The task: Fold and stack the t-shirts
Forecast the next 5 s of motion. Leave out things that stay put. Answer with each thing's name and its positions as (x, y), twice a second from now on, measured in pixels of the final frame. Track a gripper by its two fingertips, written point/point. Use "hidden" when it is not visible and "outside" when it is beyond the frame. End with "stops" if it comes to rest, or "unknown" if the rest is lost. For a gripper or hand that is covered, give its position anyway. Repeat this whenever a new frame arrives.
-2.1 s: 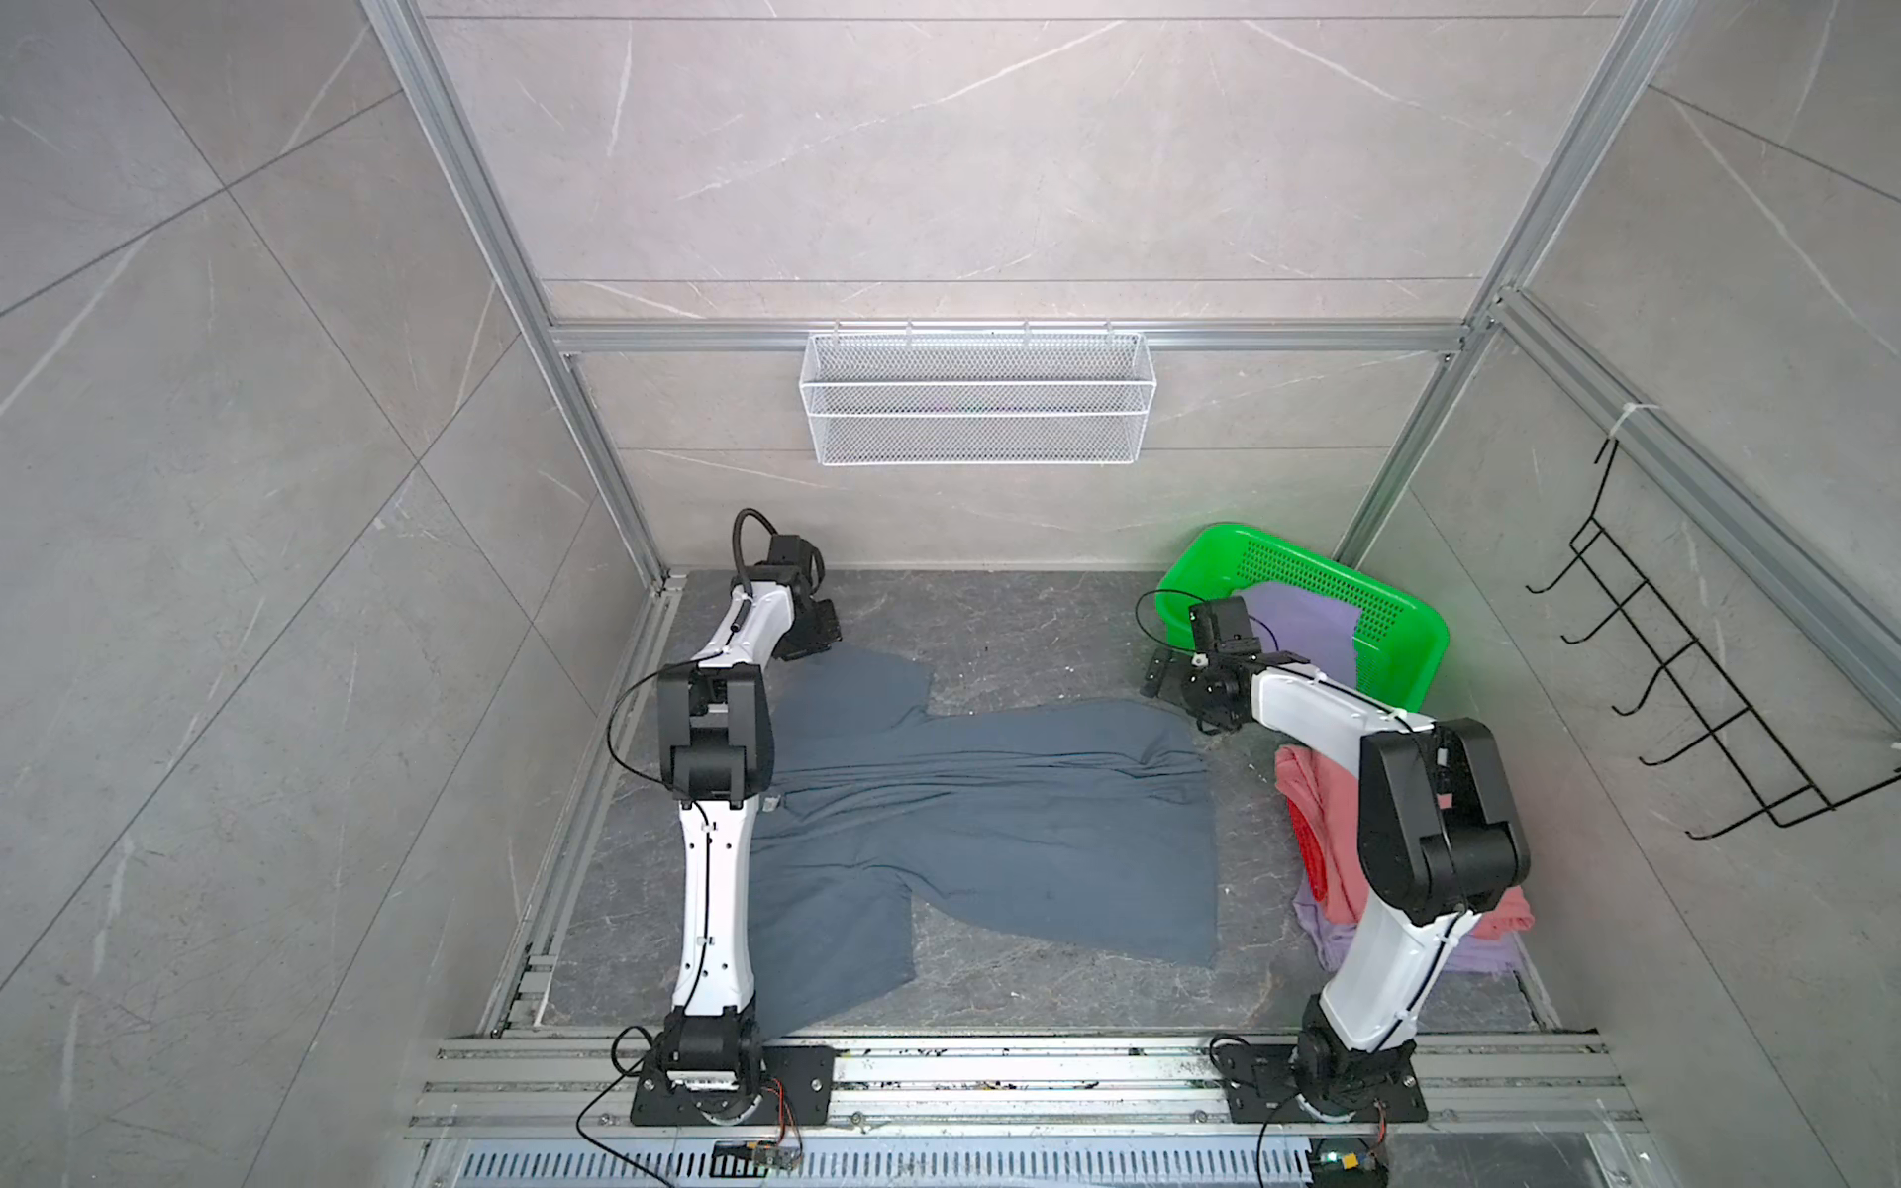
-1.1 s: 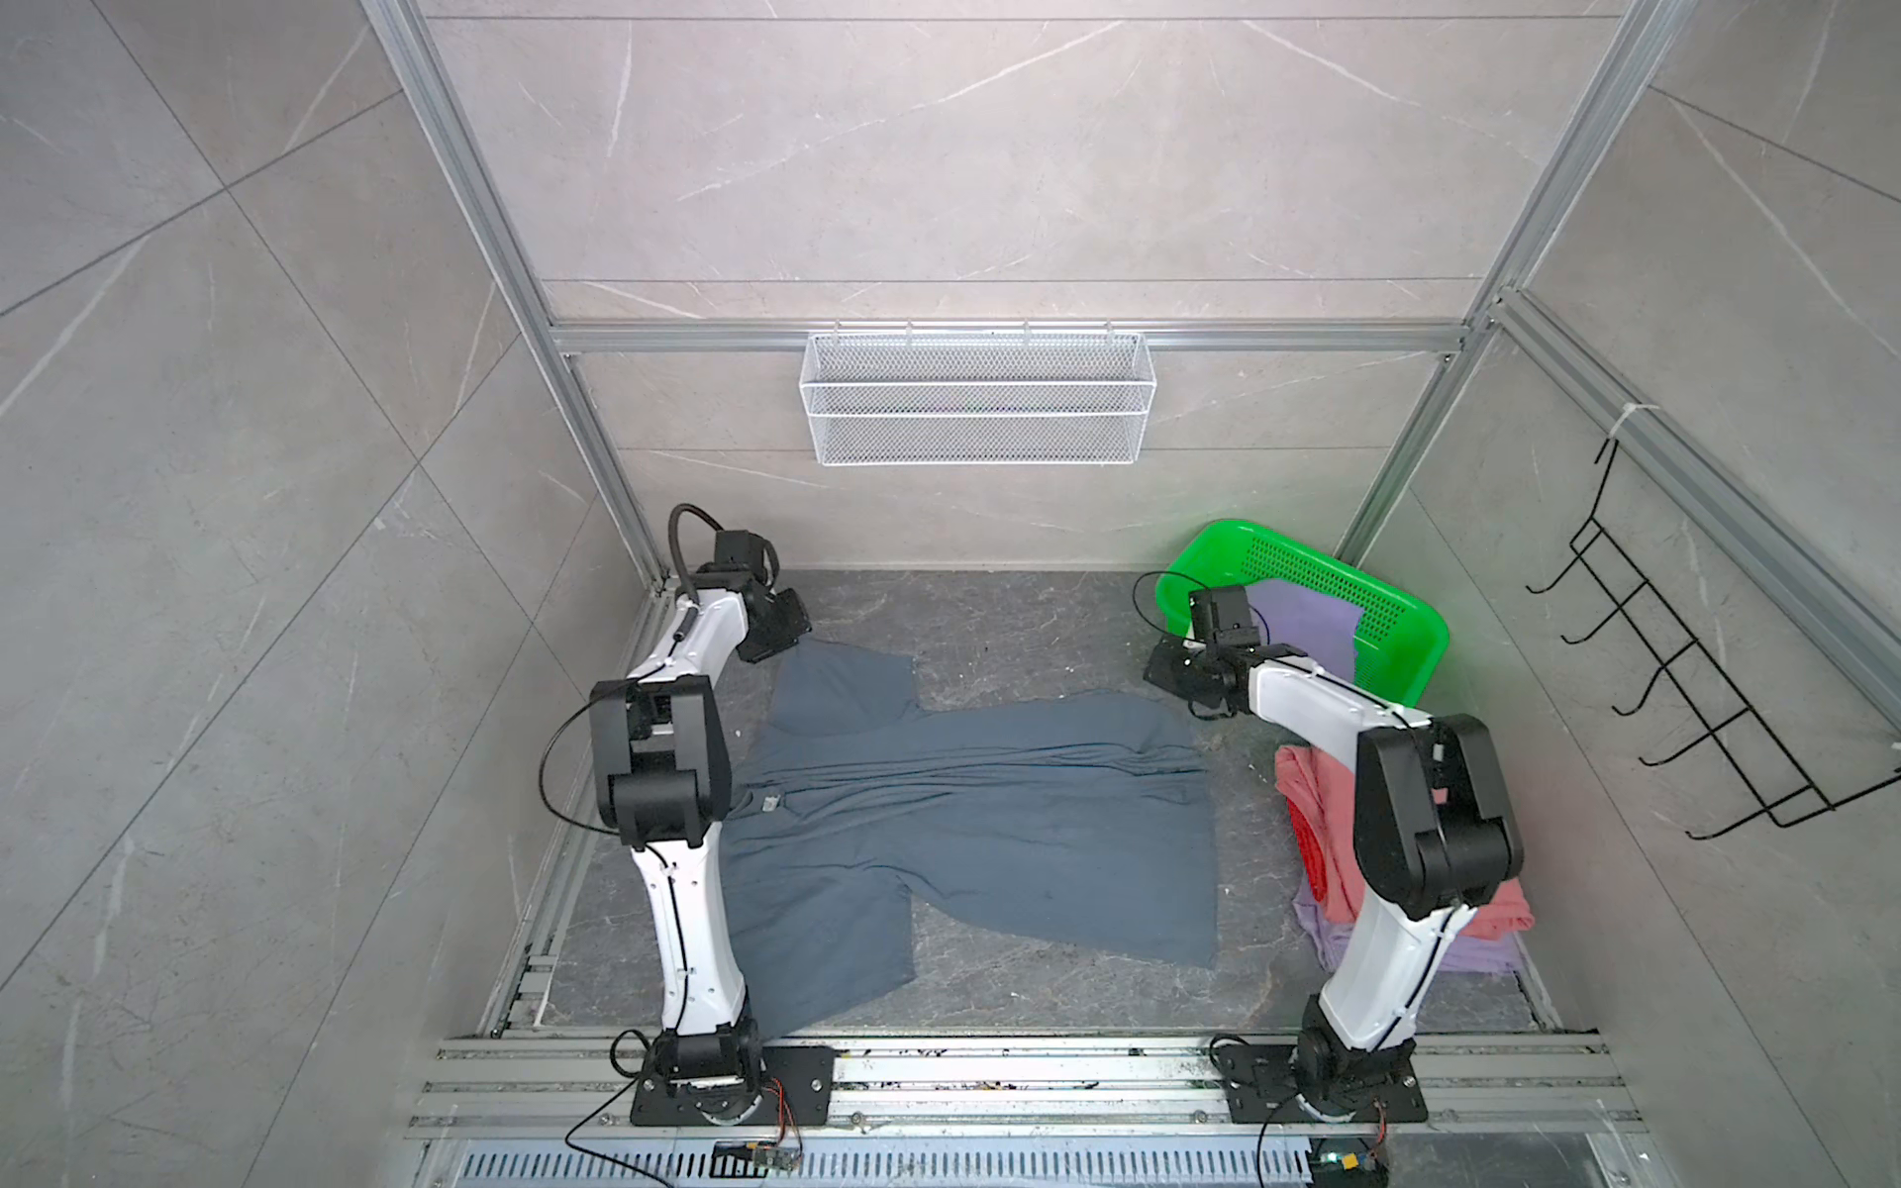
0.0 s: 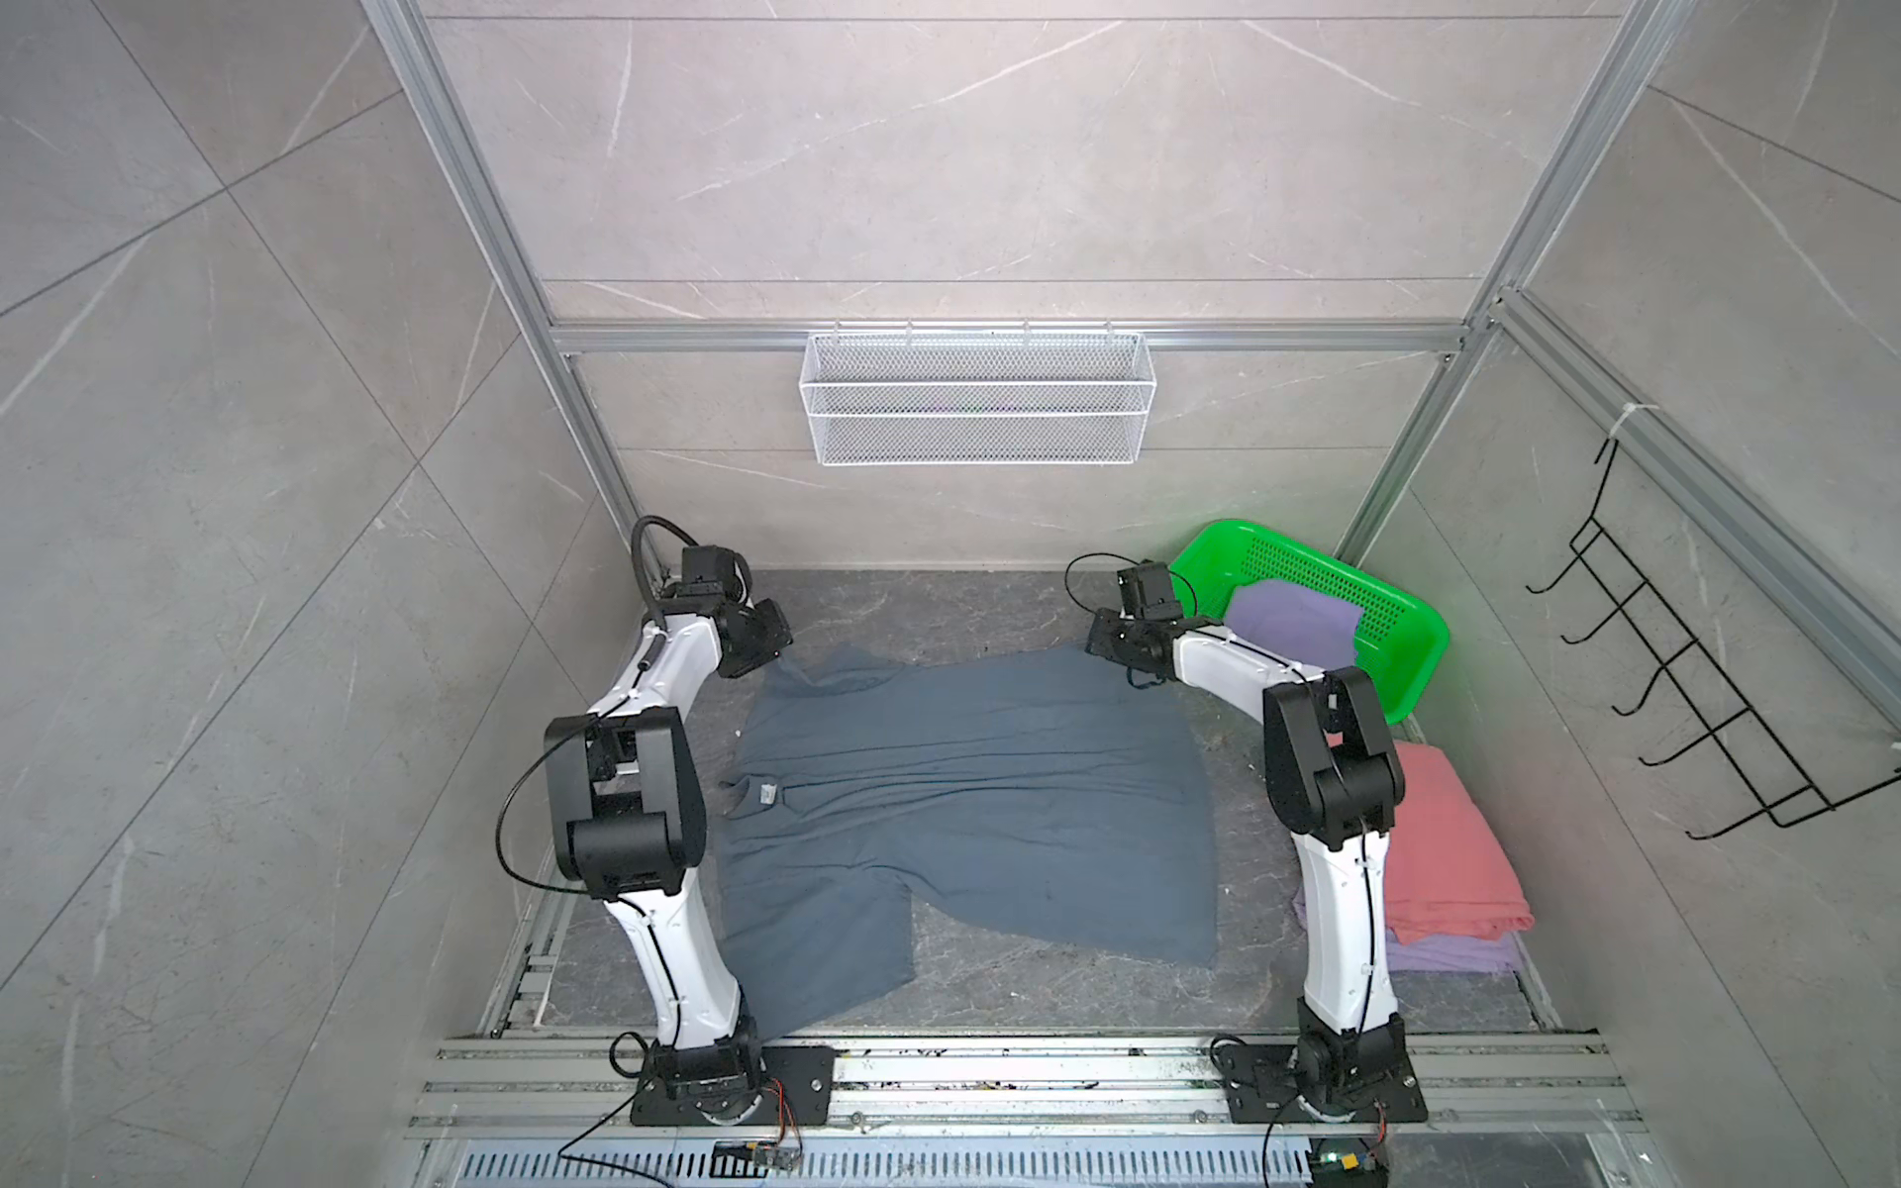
robot's left gripper: (779, 644)/(780, 643) (764, 655)/(766, 654) (745, 664)/(746, 663) (744, 663)/(745, 662) (743, 664)/(744, 663) (742, 664)/(744, 663) (735, 620)/(736, 619) (736, 587)/(737, 586) (748, 535)/(749, 534) (738, 586)/(739, 586) (723, 710)/(724, 709)
robot's right gripper: (1090, 633)/(1123, 644) (1072, 693)/(1103, 701) (1060, 703)/(1101, 713) (1107, 642)/(1145, 655) (1118, 664)/(1160, 677) (1120, 662)/(1132, 666) (1130, 643)/(1132, 644) (1144, 616)/(1146, 617) (1152, 600)/(1154, 601) (1157, 622)/(1159, 622) (1179, 652)/(1181, 652)

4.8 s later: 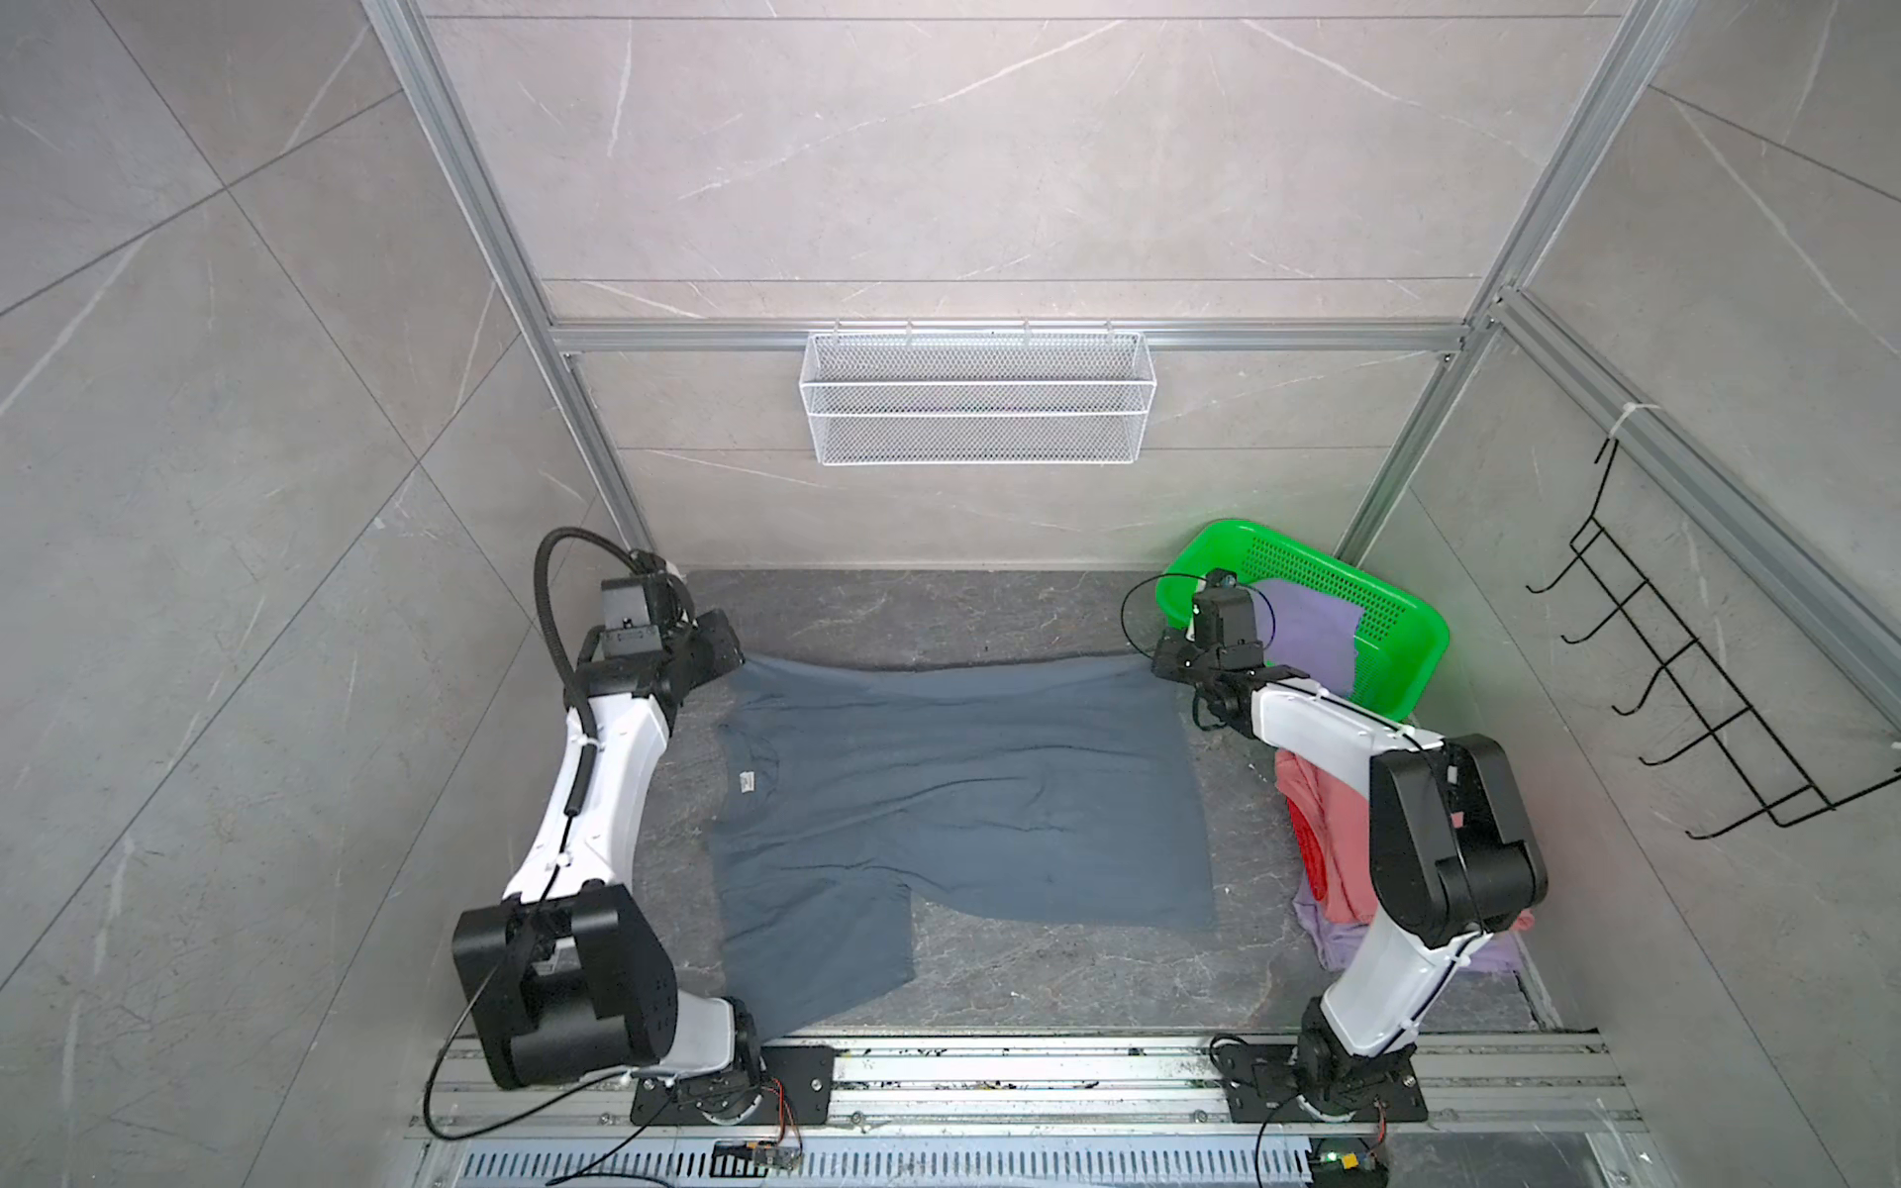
robot's left gripper: (718, 645)/(720, 644) (720, 741)/(721, 740) (708, 815)/(731, 792) (737, 804)/(767, 779) (739, 795)/(769, 770) (738, 789)/(769, 764) (734, 780)/(765, 755) (750, 771)/(784, 745) (788, 745)/(825, 720) (807, 733)/(845, 711) (806, 734)/(845, 711)
robot's right gripper: (1175, 642)/(1177, 643) (1172, 666)/(1174, 666) (1210, 705)/(1242, 714) (1139, 705)/(1169, 715) (1135, 710)/(1163, 717) (1152, 707)/(1154, 708) (1180, 700)/(1185, 701) (1140, 704)/(1166, 709) (1145, 712)/(1159, 714) (1157, 707)/(1159, 708) (1189, 755)/(1192, 755)

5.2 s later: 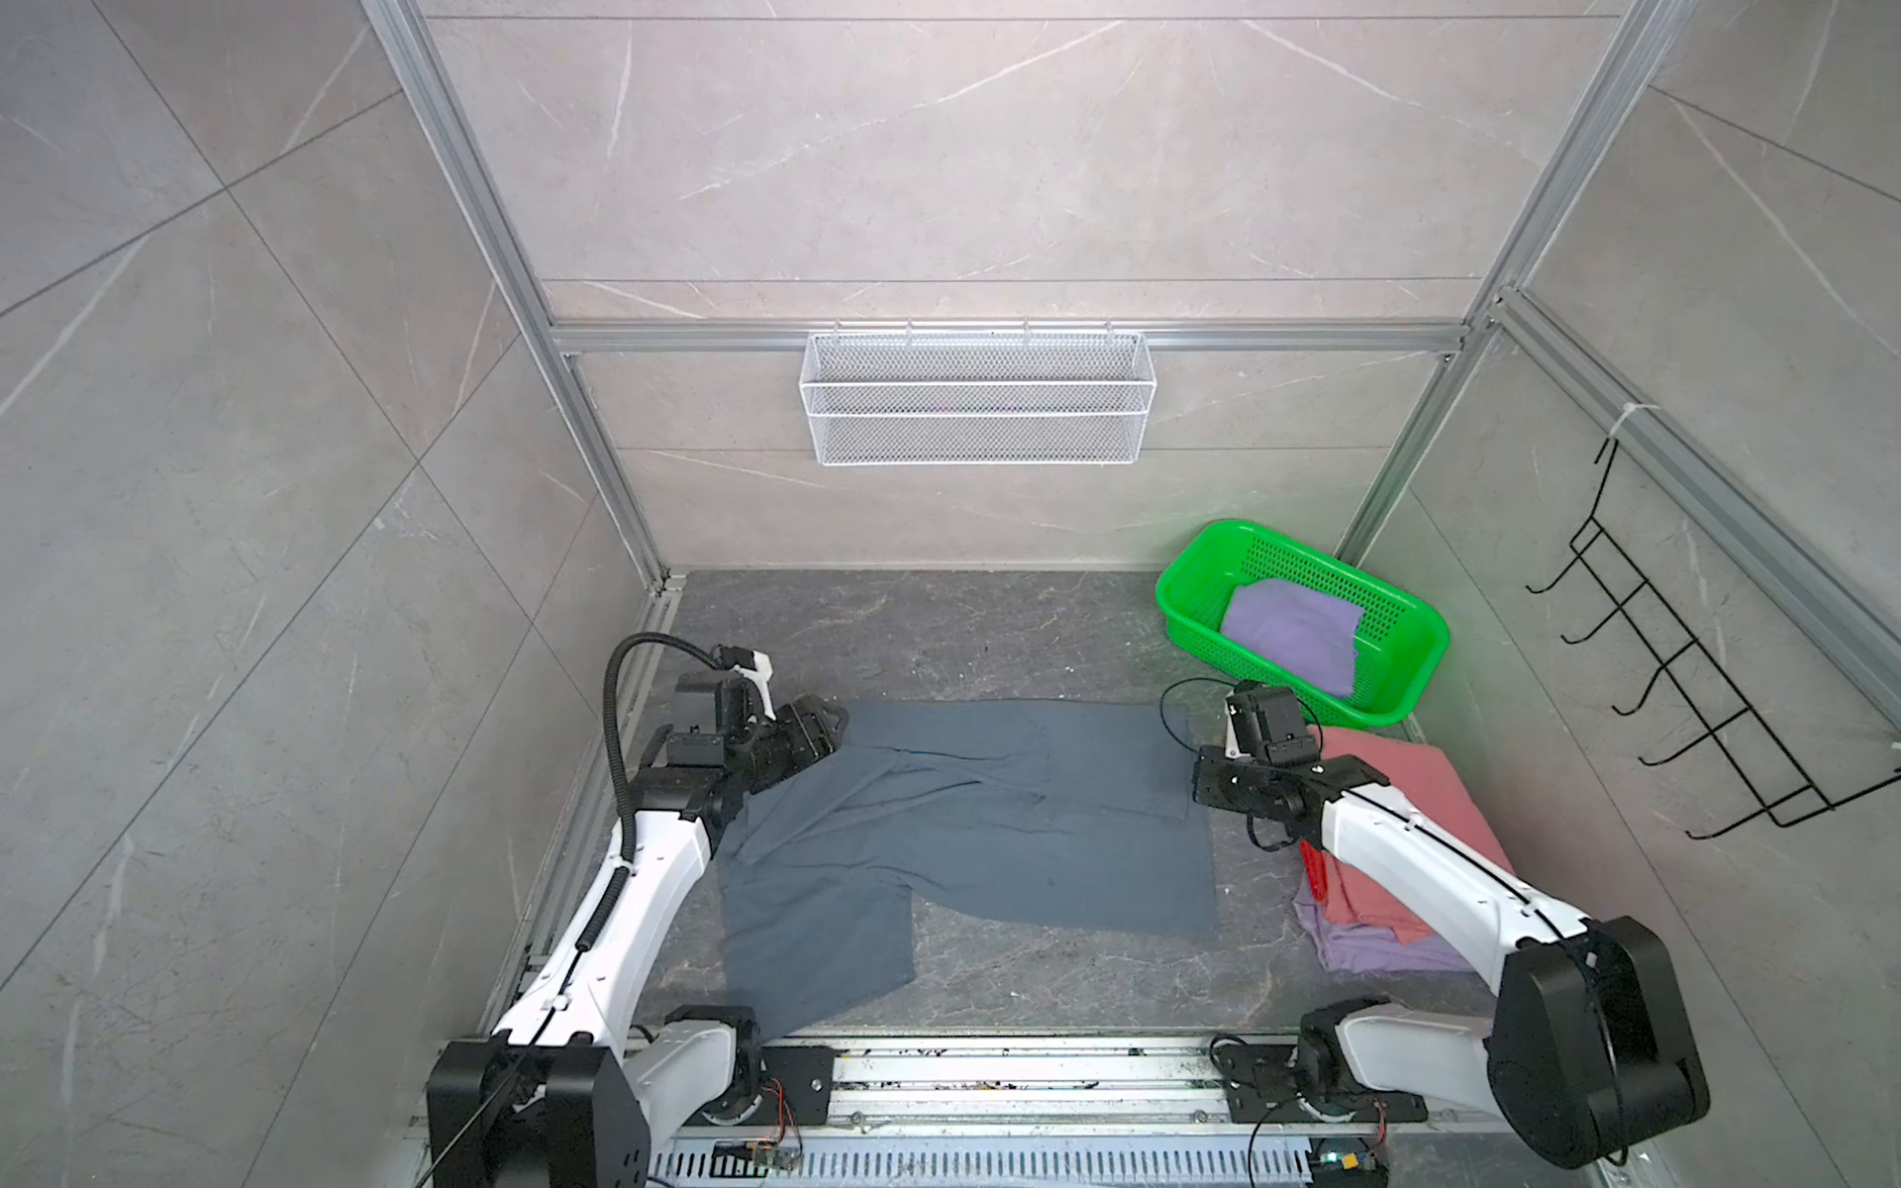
blue-grey t-shirt: (933, 829) (933, 829) (927, 816) (902, 764) (895, 753) stops
robot's left gripper: (805, 739)/(844, 716) (803, 766)/(845, 735) (804, 766)/(842, 732) (772, 689)/(803, 656) (746, 685)/(791, 652) (727, 888)/(777, 837) (732, 950)/(775, 895) (735, 971)/(773, 917) (716, 971)/(751, 918) (738, 946)/(745, 933) (756, 921)/(757, 919)
robot's right gripper: (1194, 773)/(1224, 779) (1104, 743)/(1133, 750) (1075, 744)/(1102, 752) (1022, 661)/(1046, 669) (1061, 660)/(1094, 667) (1137, 771)/(1184, 787) (1154, 785)/(1202, 805) (1166, 783)/(1213, 806) (1165, 783)/(1210, 807) (1168, 797)/(1212, 823) (1128, 795)/(1171, 818)

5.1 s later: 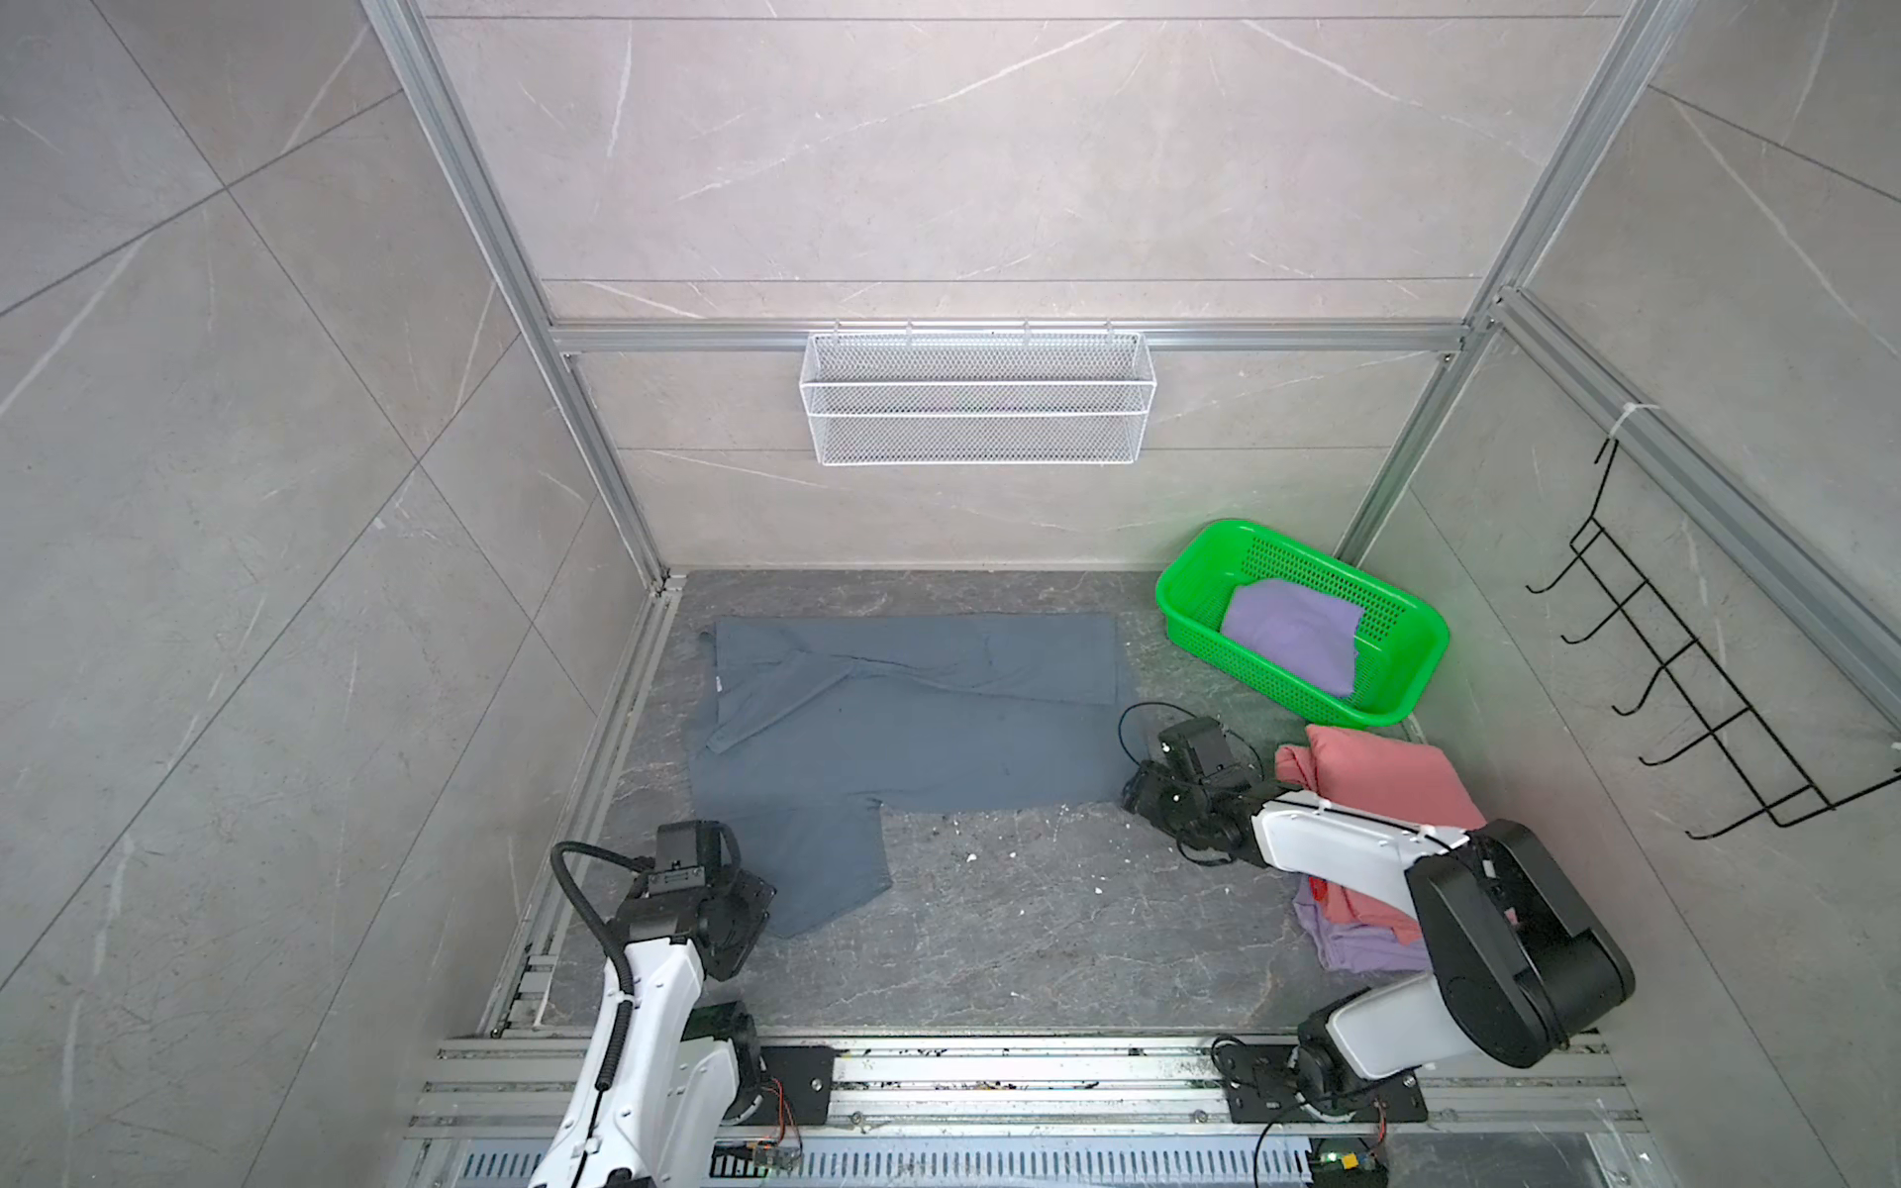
blue-grey t-shirt: (888, 740) (892, 740) (897, 740) (915, 708) (917, 699) (920, 694) (921, 692) (921, 692) (924, 729) (928, 773) (942, 778)
robot's left gripper: (756, 919)/(757, 917) (744, 871)/(746, 869) (735, 863)/(736, 861) (727, 681)/(729, 679) (725, 645)/(727, 643) (705, 621)/(731, 594) (735, 662)/(772, 625) (800, 718)/(835, 675) (784, 677)/(816, 636) (866, 630)/(899, 599) (878, 645)/(919, 617)
robot's right gripper: (1125, 789)/(1166, 813) (1140, 799)/(1142, 801) (1150, 790)/(1152, 792) (1127, 711)/(1129, 713) (1129, 672)/(1131, 673) (1112, 647)/(1137, 667) (1070, 604)/(1102, 619) (1022, 655)/(1053, 663) (1011, 726)/(1040, 731) (934, 865)/(967, 864) (948, 835)/(987, 832)

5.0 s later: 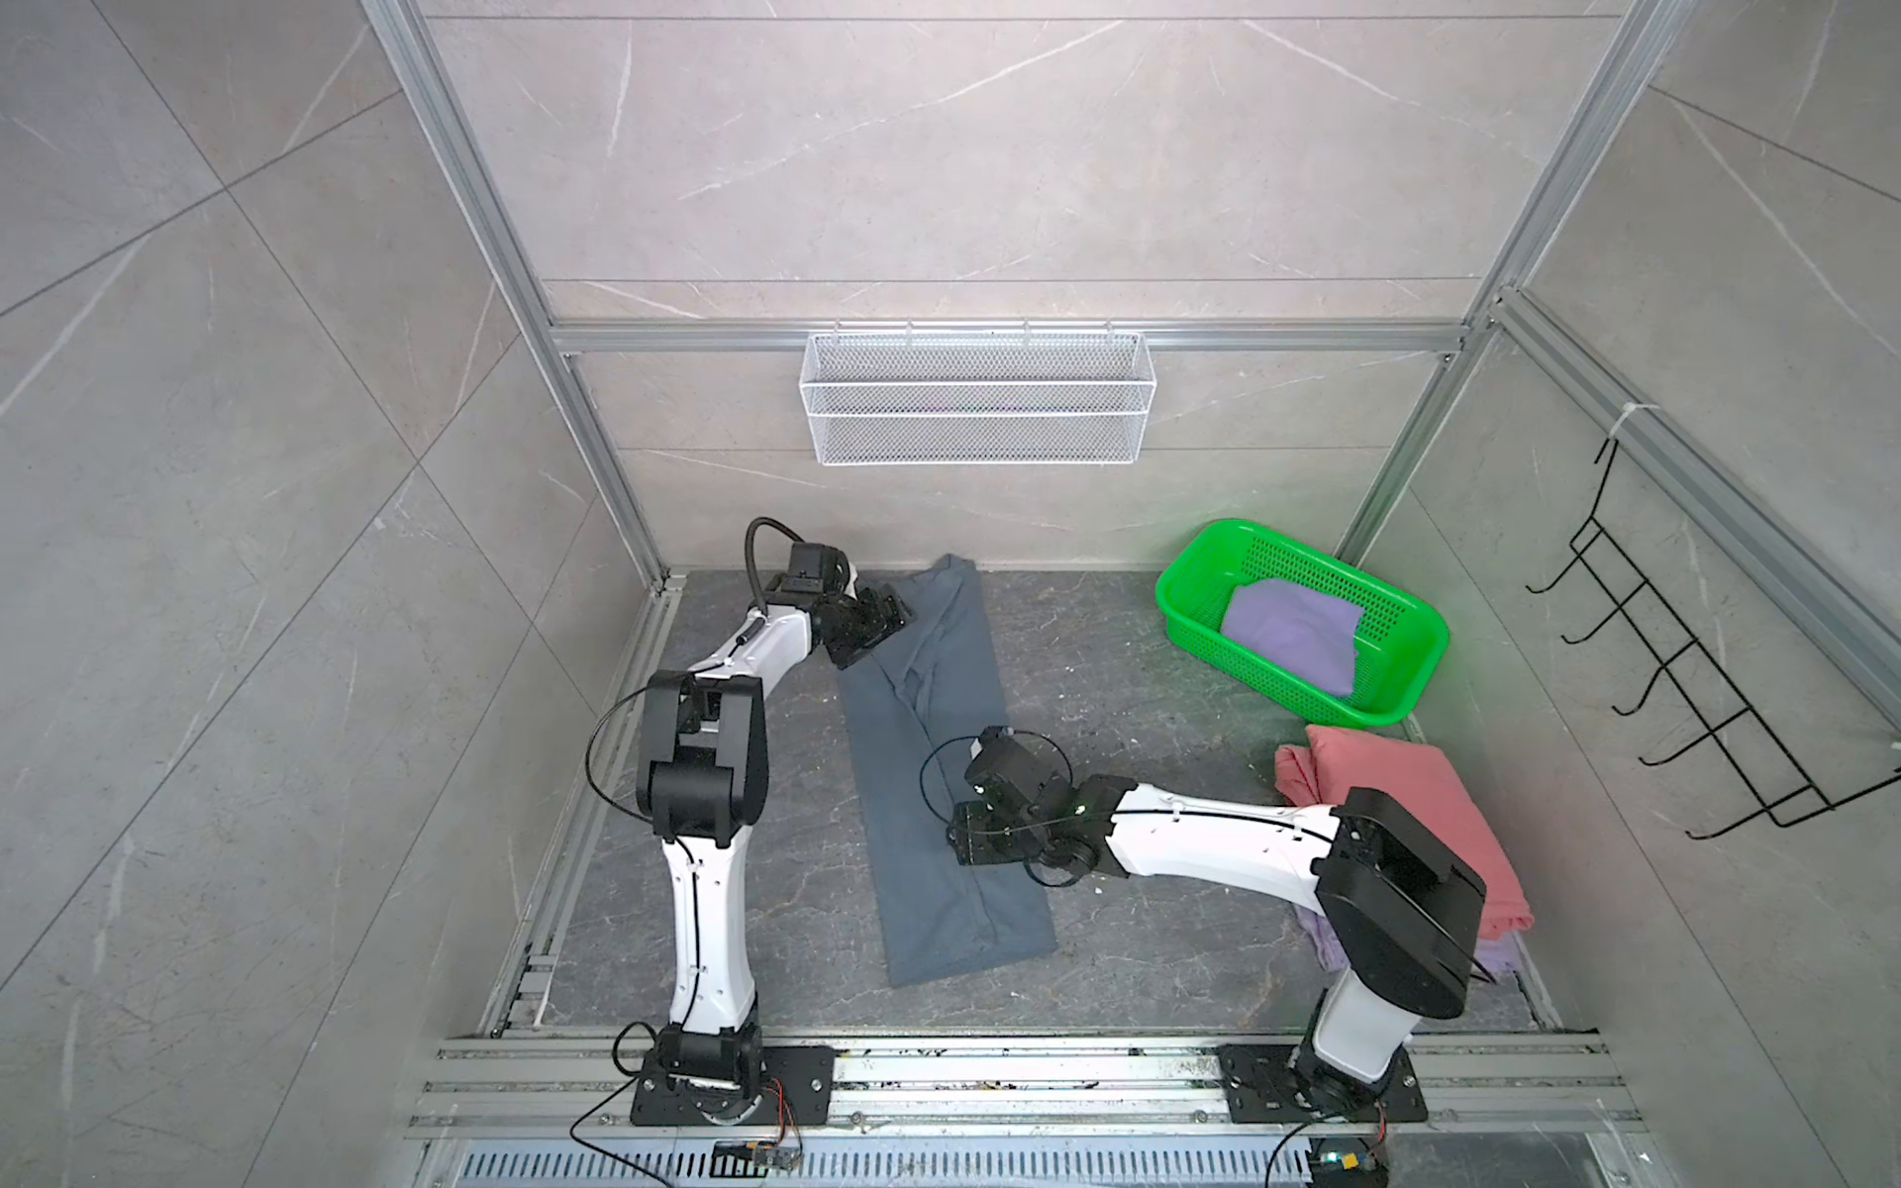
blue-grey t-shirt: (942, 778) (947, 765) (950, 754) (950, 754) (950, 754) (950, 754) (954, 762) (961, 753) (962, 719) stops
robot's left gripper: (878, 645)/(919, 617) (894, 661)/(934, 635) (927, 638)/(965, 617) (887, 670)/(933, 650) (842, 894)/(886, 869) (850, 948)/(882, 925) (885, 932)/(887, 930) (889, 897)/(890, 896) (912, 739)/(914, 738) (892, 710)/(893, 709) (851, 664)/(882, 642)
robot's right gripper: (948, 835)/(987, 832) (941, 868)/(978, 863) (939, 866)/(976, 862) (983, 825)/(1030, 822) (1043, 917)/(1088, 923) (1000, 913)/(1039, 923) (1006, 927)/(1009, 928) (1007, 920)/(1011, 920) (1013, 751)/(1016, 752) (1012, 715)/(1019, 717) (1024, 661)/(1057, 674)

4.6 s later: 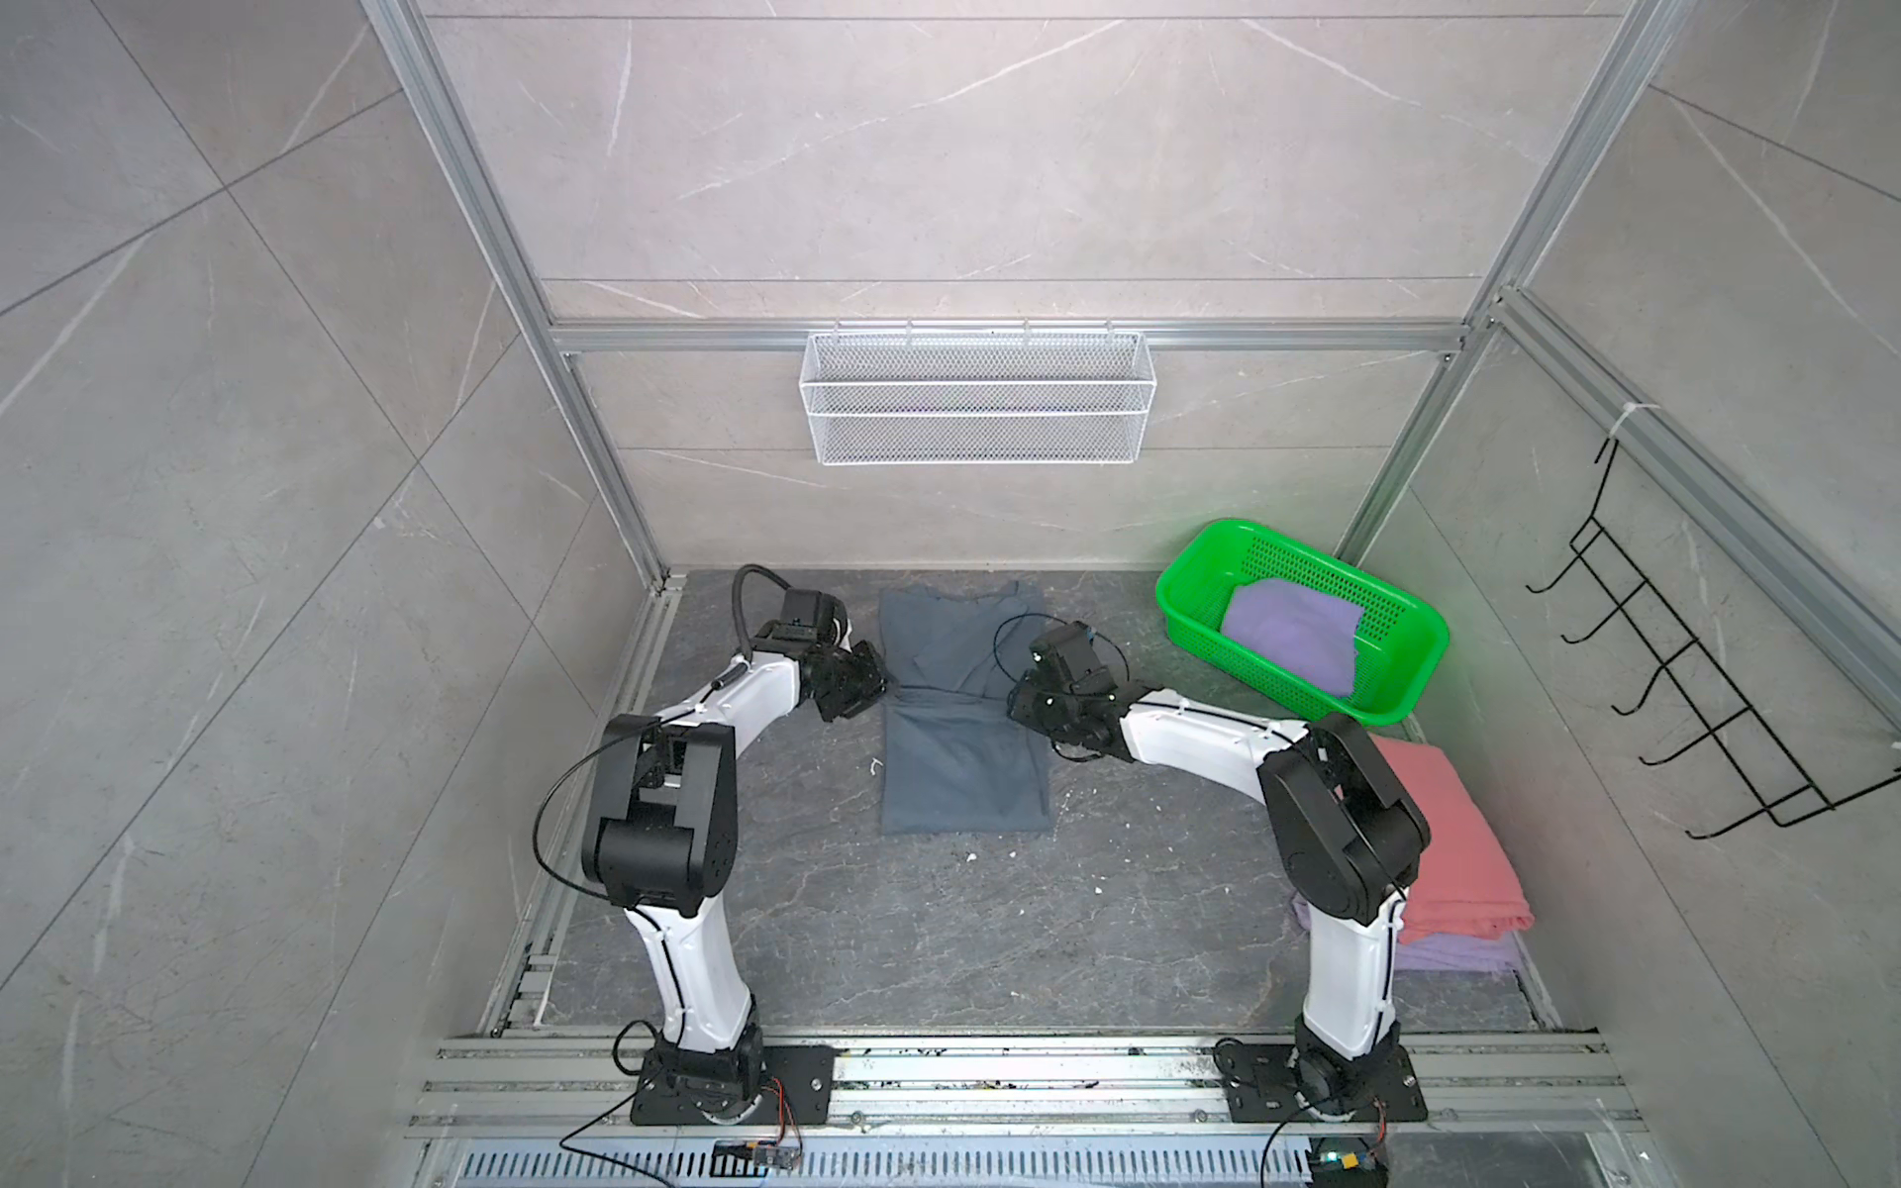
blue-grey t-shirt: (962, 713) (962, 713) (962, 713) (962, 714) (955, 750) (945, 792) (945, 778) (947, 761) stops
robot's left gripper: (882, 694)/(897, 683) (843, 689)/(880, 664) (860, 852)/(899, 824) (895, 824)/(910, 808) (898, 824)/(900, 822) (882, 840)/(884, 838) (883, 738)/(885, 737) (848, 699)/(865, 675) (866, 670)/(889, 649) (918, 715)/(941, 695) (880, 714)/(900, 694)
robot's right gripper: (1009, 696)/(1035, 708) (1040, 689)/(1073, 703) (1041, 825)/(1076, 842) (1017, 800)/(1040, 818) (1013, 829)/(1016, 830) (1008, 861)/(1011, 862) (1006, 738)/(1008, 740) (1010, 679)/(1033, 694) (980, 663)/(1010, 677) (966, 687)/(995, 700) (986, 690)/(1013, 705)

